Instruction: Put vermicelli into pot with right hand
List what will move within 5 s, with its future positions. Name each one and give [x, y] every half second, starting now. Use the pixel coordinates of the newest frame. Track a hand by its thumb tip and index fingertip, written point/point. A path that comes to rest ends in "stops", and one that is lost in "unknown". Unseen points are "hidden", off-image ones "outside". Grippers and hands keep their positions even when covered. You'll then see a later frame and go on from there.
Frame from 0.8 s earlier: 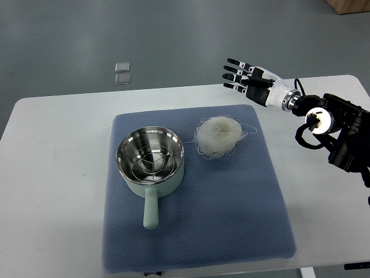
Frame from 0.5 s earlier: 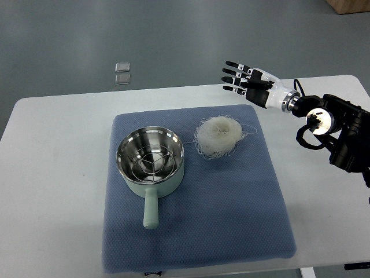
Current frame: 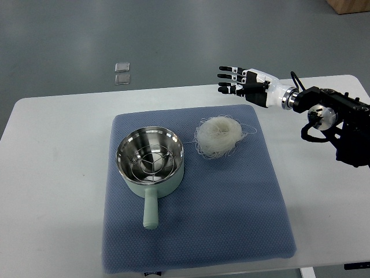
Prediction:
white vermicelli bundle: [219, 136] [219, 136] [219, 136] [219, 136] [219, 137] [219, 137] [220, 137] [197, 110] [150, 115] [137, 143] [138, 151]
right robot hand: [219, 89]/[220, 68] [218, 100]/[213, 74] [217, 111]/[208, 82] [220, 126]/[206, 96] [224, 140]/[204, 111] [224, 147]/[204, 119] [221, 143]/[209, 118] [199, 115]/[186, 87] [156, 120]/[137, 89] [142, 148]/[120, 116] [153, 139]/[129, 102]

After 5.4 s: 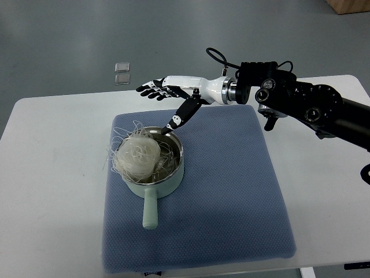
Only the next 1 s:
right robot hand: [162, 132]/[136, 90] [184, 104]/[177, 73] [227, 98]/[213, 78]

